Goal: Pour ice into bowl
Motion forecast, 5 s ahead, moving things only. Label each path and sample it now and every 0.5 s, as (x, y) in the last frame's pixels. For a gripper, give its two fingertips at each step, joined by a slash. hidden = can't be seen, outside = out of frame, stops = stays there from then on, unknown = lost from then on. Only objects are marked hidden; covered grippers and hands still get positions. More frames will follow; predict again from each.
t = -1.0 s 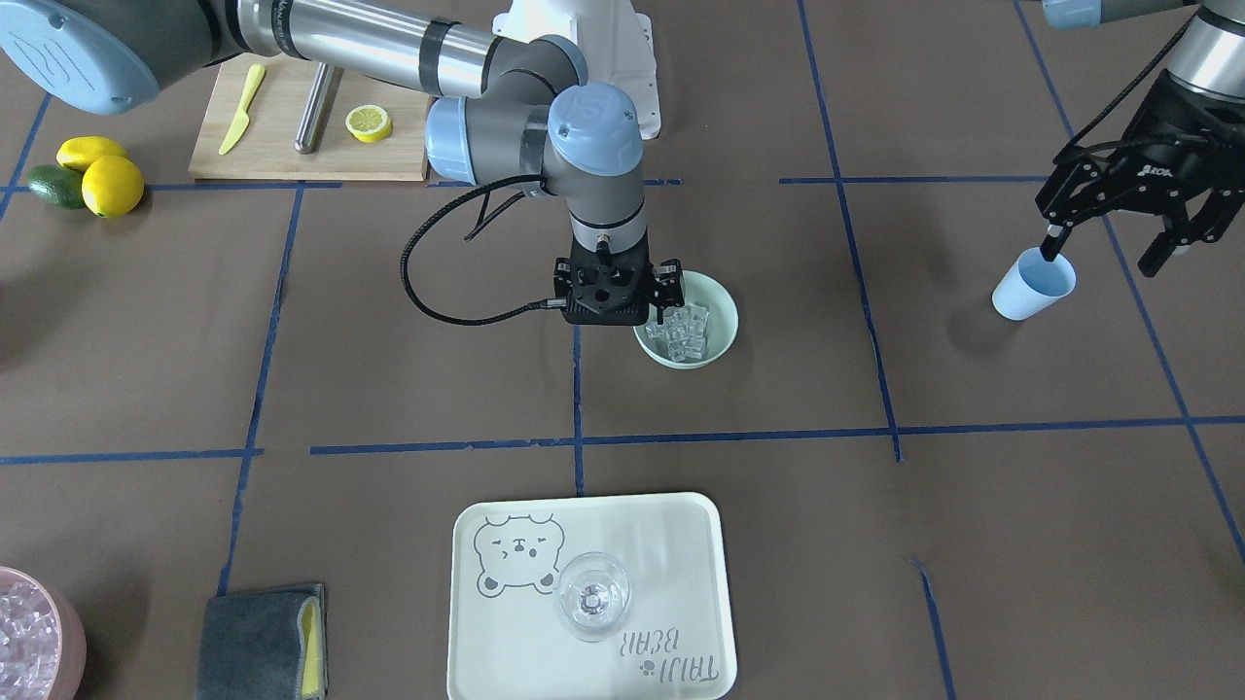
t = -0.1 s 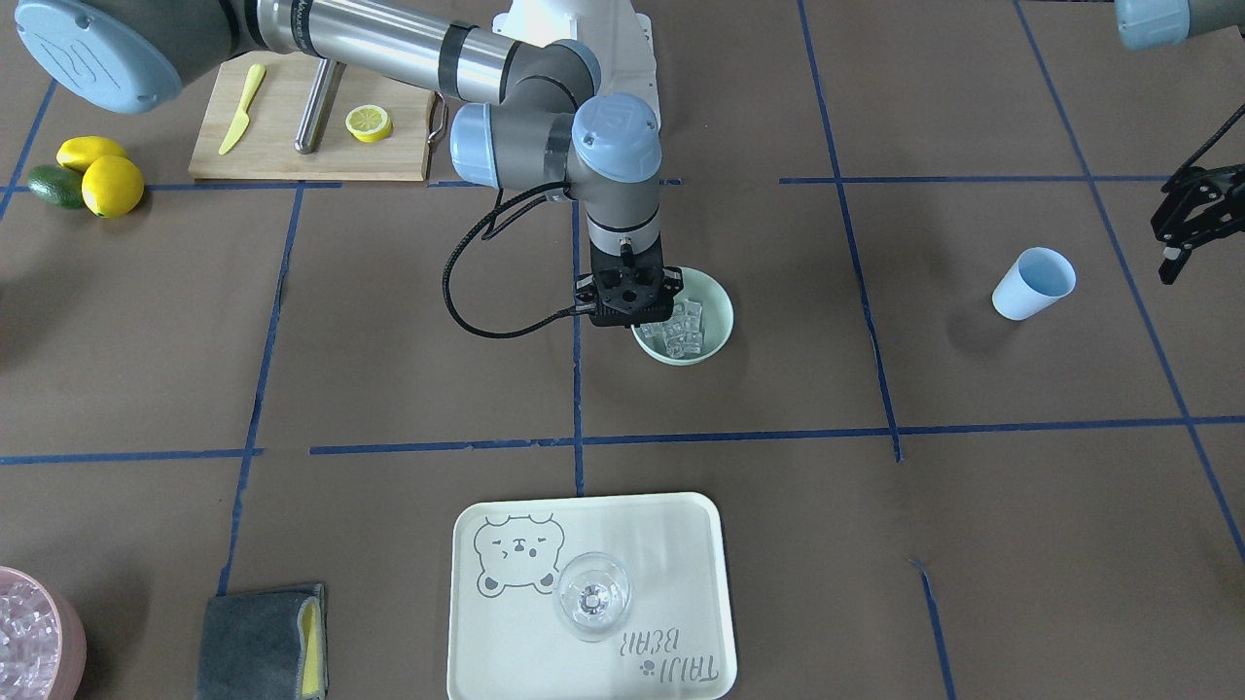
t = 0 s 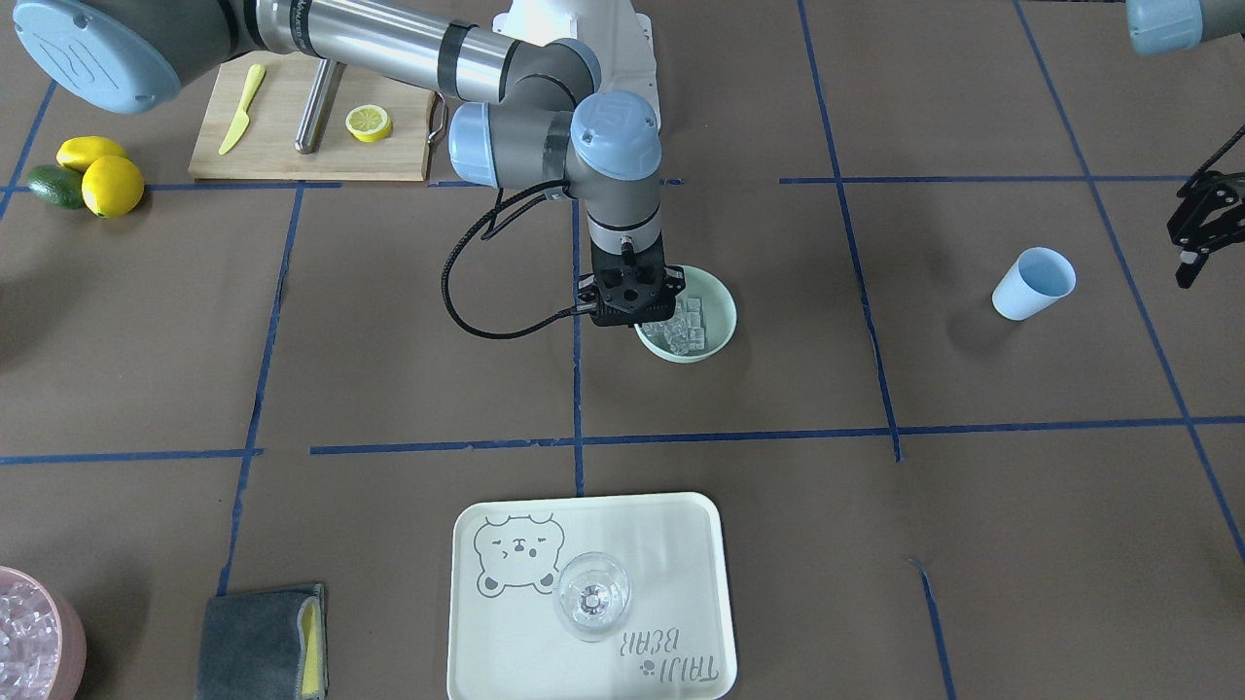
green bowl with ice: (687, 315) (611, 309) (534, 304) (293, 323) (169, 337) (123, 349) stops
robot's left gripper: outside/(1187, 284) outside outside outside outside outside outside outside outside outside outside
robot's right gripper: (638, 325)/(634, 326) (631, 314)/(627, 315) (477, 319)/(472, 320) (223, 346)/(218, 347) (96, 344)/(91, 344) (78, 359)/(74, 359) (89, 347)/(80, 347) (77, 337)/(30, 337) outside outside outside

